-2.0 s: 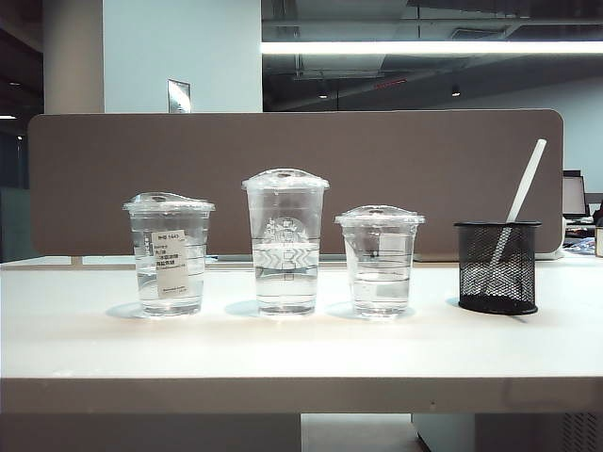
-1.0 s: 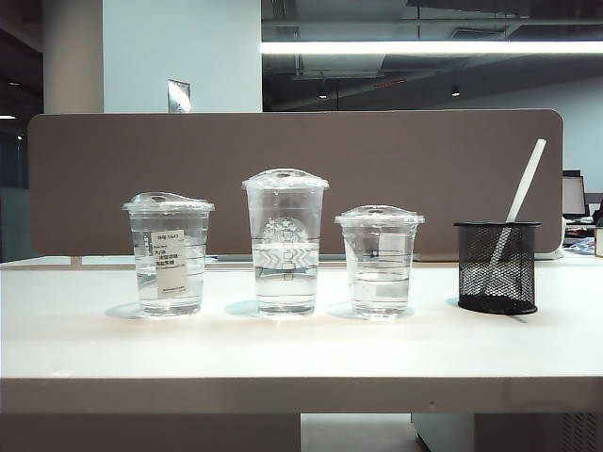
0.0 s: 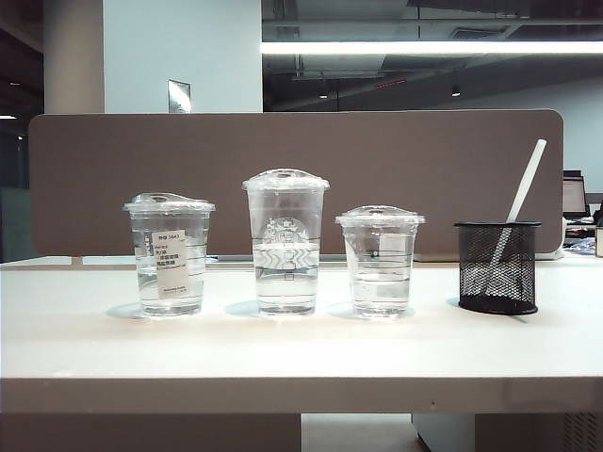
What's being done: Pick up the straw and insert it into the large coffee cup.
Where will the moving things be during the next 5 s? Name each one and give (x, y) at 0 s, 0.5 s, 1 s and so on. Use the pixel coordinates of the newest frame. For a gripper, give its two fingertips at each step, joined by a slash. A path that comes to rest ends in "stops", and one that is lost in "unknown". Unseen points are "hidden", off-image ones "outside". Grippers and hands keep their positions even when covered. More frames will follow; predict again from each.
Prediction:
robot's right gripper: outside outside outside outside outside outside (601, 86)/(601, 86) outside (577, 176)/outside (525, 173)/(560, 179) (508, 192)/(520, 194)

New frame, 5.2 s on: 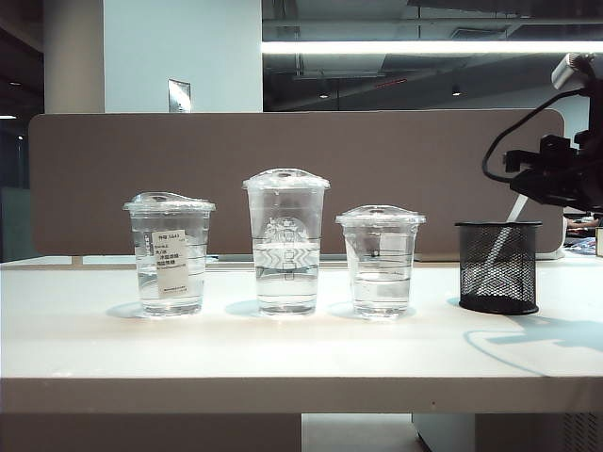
white straw: (510, 223) (505, 227) (502, 217) (492, 145) (431, 42) (337, 40) (306, 77) (308, 81) (311, 84) (298, 148) (279, 211)
black mesh pen holder: (497, 267) (486, 268) (479, 268) stops
robot's right gripper: (507, 187)/(516, 188) (502, 184)/(513, 185) (506, 189)/(510, 190) (502, 114)/(505, 114) outside outside (301, 16)/(303, 18) (306, 20)/(309, 21) (308, 21)/(310, 23) (295, 99)/(299, 100) (266, 28)/(319, 51)

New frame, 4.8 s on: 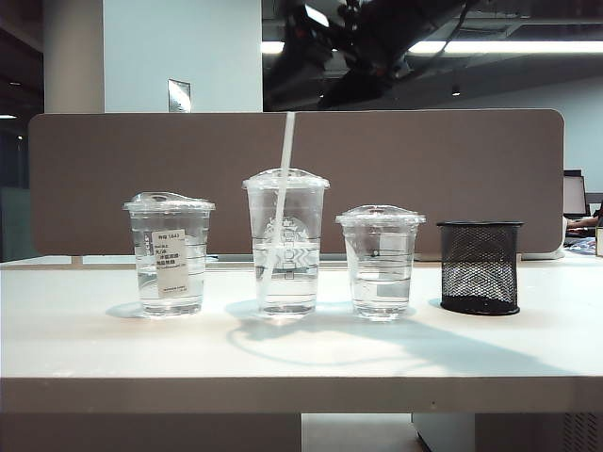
robot's right gripper: (259, 87)/(311, 106) outside outside outside outside (561, 179)/(561, 179) (563, 191)/(563, 191) outside outside outside outside

